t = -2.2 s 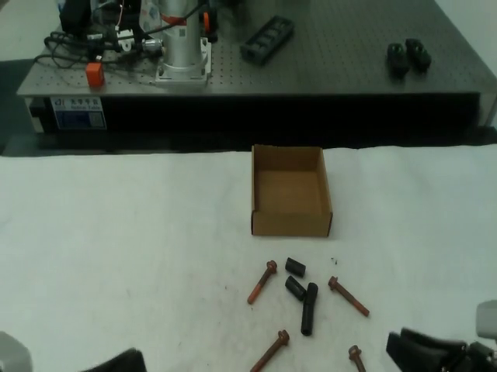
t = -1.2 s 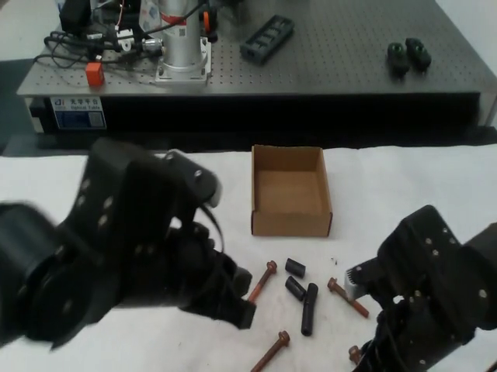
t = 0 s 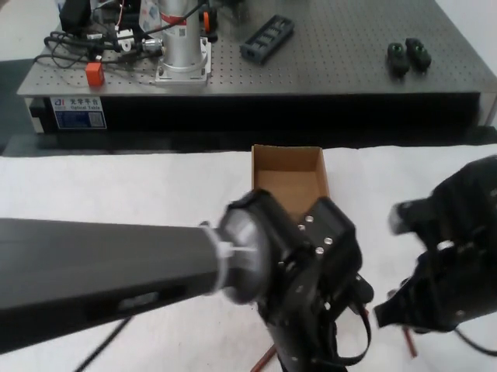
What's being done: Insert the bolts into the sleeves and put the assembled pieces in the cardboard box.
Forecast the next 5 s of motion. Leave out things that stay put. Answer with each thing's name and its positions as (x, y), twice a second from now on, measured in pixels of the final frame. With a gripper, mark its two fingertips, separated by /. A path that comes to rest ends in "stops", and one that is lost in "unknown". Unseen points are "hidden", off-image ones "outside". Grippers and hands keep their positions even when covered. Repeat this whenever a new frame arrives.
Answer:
rusty bolt: (404, 325) (418, 304) (432, 282) (434, 230) (427, 157) (422, 163) (382, 156) hidden (308, 172) (316, 192) (318, 198)
black sleeve: hidden hidden hidden hidden (412, 240) (408, 230) (375, 188) hidden hidden (317, 195) (317, 195)
left gripper: outside outside outside outside (412, 244)/(425, 265) (407, 235)/(421, 254) (371, 192)/(385, 208) (309, 125)/(322, 135) (299, 149)/(312, 153) (304, 178)/(323, 180) (297, 200)/(317, 202)
right gripper: (396, 318)/(408, 310) (409, 295)/(421, 287) (421, 273)/(433, 265) (424, 219)/(437, 210) (421, 146)/(434, 135) (415, 153)/(429, 143) (424, 165)/(437, 150) (439, 196)/(448, 177) (426, 259)/(431, 244) (406, 280)/(410, 267) (387, 281)/(394, 271)

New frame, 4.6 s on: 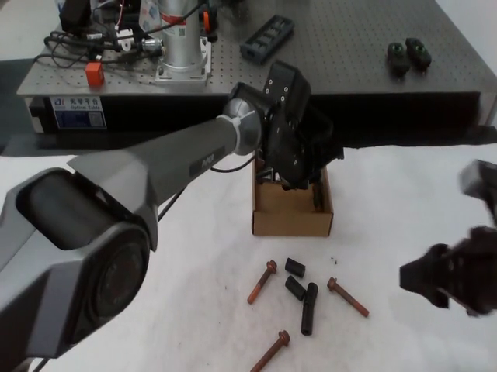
rusty bolt: (348, 296) (352, 290) (356, 284) (377, 257) (426, 247) (464, 239) (420, 166) (361, 132) (333, 131) (314, 133) (302, 149)
black sleeve: (308, 320) (308, 320) (308, 320) (308, 320) (308, 320) (308, 322) hidden (338, 188) hidden hidden (306, 153)
left gripper: (304, 183)/(325, 184) (295, 204)/(315, 206) (286, 225)/(305, 228) (292, 260)/(311, 263) (297, 297)/(315, 300) (302, 328)/(318, 331) (294, 239)/(309, 246) (327, 194)/(340, 206) (322, 167)/(336, 177) (306, 141)/(320, 148) (296, 136)/(310, 139)
right gripper: (401, 282)/(405, 270) (384, 281)/(391, 271) (366, 280)/(377, 272) (370, 260)/(384, 253) (417, 249)/(430, 242) (455, 241)/(467, 233) (410, 168)/(422, 159) (353, 137)/(364, 126) (359, 183)/(368, 171) (380, 245)/(386, 231) (388, 309)/(393, 295)

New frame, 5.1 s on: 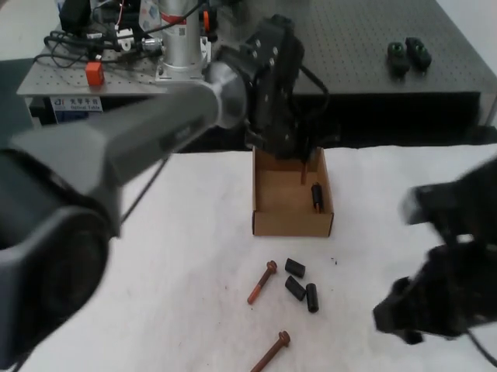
rusty bolt: (305, 163) (296, 191) (306, 191) (307, 194) stops
rusty bolt: (262, 281) (262, 281) (262, 281) (262, 281) (262, 281) (262, 281) (261, 280) (272, 219) (279, 164) (278, 137) (276, 111)
black sleeve: (306, 153) (296, 181) (304, 177) (306, 186) (307, 190) (307, 190) (307, 190) (307, 190) hidden hidden hidden
black sleeve: (312, 298) (312, 298) (314, 298) (354, 290) hidden hidden hidden (363, 305) (345, 274) (313, 222) (282, 170)
left gripper: (299, 152)/(313, 154) (289, 181)/(303, 182) (294, 174)/(310, 176) (262, 183)/(278, 186) (254, 231)/(269, 237) (260, 274)/(274, 282) (260, 274)/(271, 281) (269, 210)/(280, 216) (275, 148)/(288, 154) (275, 116)/(287, 123) (274, 85)/(286, 93)
right gripper: (377, 324)/(385, 310) (312, 293)/(333, 291) (308, 301)/(323, 304) (348, 294)/(362, 297) (386, 322)/(400, 322) (409, 355)/(423, 352) (409, 357)/(423, 354) (378, 329)/(390, 322) (338, 280)/(349, 269) (306, 229)/(317, 218) (274, 178)/(284, 168)

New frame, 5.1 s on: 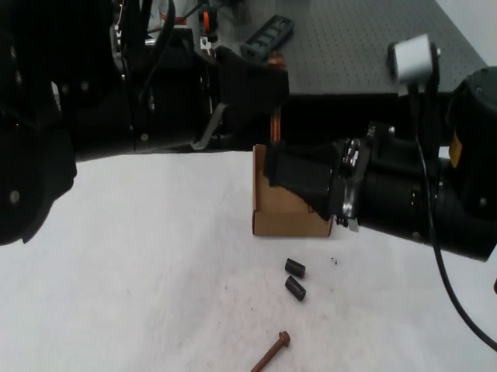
rusty bolt: (276, 105) (283, 137) (290, 169) (296, 195) (295, 195) (295, 195) hidden hidden hidden (295, 195) (295, 195)
rusty bolt: (270, 353) (270, 353) (270, 353) (270, 353) (270, 353) (267, 349) (227, 266) (163, 130) (172, 75) (224, 91) (283, 134)
black sleeve: (276, 160) (282, 170) (288, 180) (293, 189) (293, 190) (293, 191) hidden hidden hidden (293, 191) (293, 191)
black sleeve: (295, 288) (295, 288) (295, 288) (295, 288) (295, 288) (295, 288) (295, 289) (295, 290) (296, 294) (302, 262) (300, 235)
left gripper: (274, 78)/(286, 87) (266, 167)/(281, 171) (259, 256)/(277, 256) (254, 330)/(275, 324) (260, 346)/(286, 331) (261, 346)/(279, 343) (222, 255)/(234, 265) (159, 112)/(172, 122) (166, 46)/(180, 55) (219, 60)/(231, 69) (280, 105)/(290, 114)
right gripper: (267, 168)/(278, 157) (275, 176)/(287, 168) (283, 184)/(296, 179) (292, 177)/(305, 176) (303, 112)/(318, 112) (332, 142)/(347, 139) (328, 222)/(343, 215) (294, 291)/(310, 283) (290, 304)/(303, 297) (295, 273)/(305, 261) (293, 246)/(302, 233)

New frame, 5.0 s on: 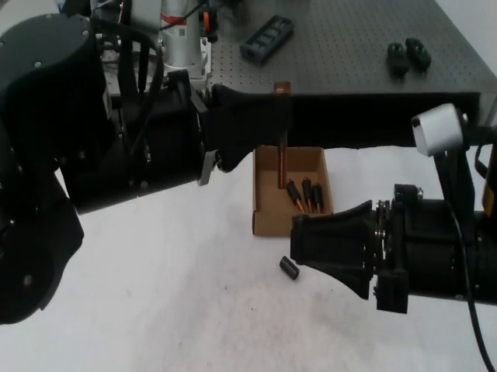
rusty bolt: (283, 134) (282, 133) (283, 135) (302, 139) (315, 110) hidden (277, 203) hidden (266, 208) stops
rusty bolt: hidden hidden hidden hidden hidden hidden hidden hidden (188, 175) (181, 120) (220, 74)
black sleeve: (300, 235) (285, 207) (280, 181) (302, 126) (313, 100) hidden (276, 199) hidden (265, 206) stops
black sleeve: (289, 267) (289, 267) (289, 267) (289, 267) hidden hidden hidden hidden (289, 267) (288, 261) (284, 244)
left gripper: (280, 105)/(290, 114) (280, 105)/(290, 113) (280, 105)/(291, 114) (279, 168)/(303, 192) (277, 292)/(306, 301) (286, 363)/(315, 335) outside outside (185, 156)/(199, 165) (178, 94)/(192, 102) (218, 45)/(231, 53)
right gripper: (293, 246)/(302, 233) (277, 219)/(287, 205) (272, 191)/(283, 179) (295, 135)/(307, 125) (300, 132)/(313, 126) (289, 173)/(304, 169) (286, 176)/(304, 171) (297, 171)/(315, 164) (281, 271)/(299, 262) (279, 273)/(293, 265) (276, 255)/(288, 243)

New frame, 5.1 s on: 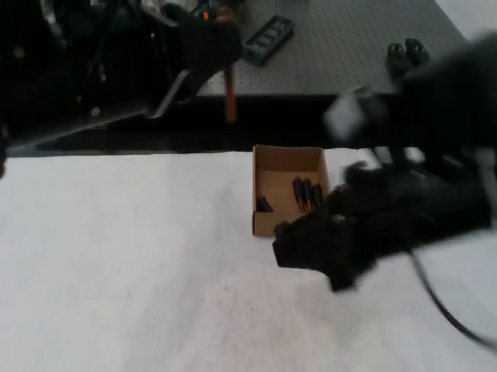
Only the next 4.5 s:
rusty bolt: (228, 65) (260, 59) (266, 68) (266, 71) (266, 71) (273, 80) (287, 124) (280, 170) (279, 199) (279, 199)
black sleeve: (283, 241) (285, 200) (271, 155) (268, 162) (262, 153) (273, 119) (289, 112) (279, 161) (279, 195) (278, 196)
left gripper: (226, 36)/(238, 43) (258, 25)/(271, 32) (266, 34)/(279, 42) (266, 35)/(280, 43) (267, 34)/(280, 42) (263, 43)/(276, 52) (211, 122)/(223, 132) (130, 253)/(138, 262) (102, 335)/(109, 346) (98, 359)/(105, 367)
right gripper: (276, 252)/(287, 239) (275, 213)/(287, 198) (261, 168)/(273, 153) (258, 175)/(271, 160) (249, 164)/(263, 150) (261, 130)/(275, 118) (280, 117)/(294, 110) (274, 159)/(288, 157) (279, 177)/(295, 174) (306, 165)/(318, 155)

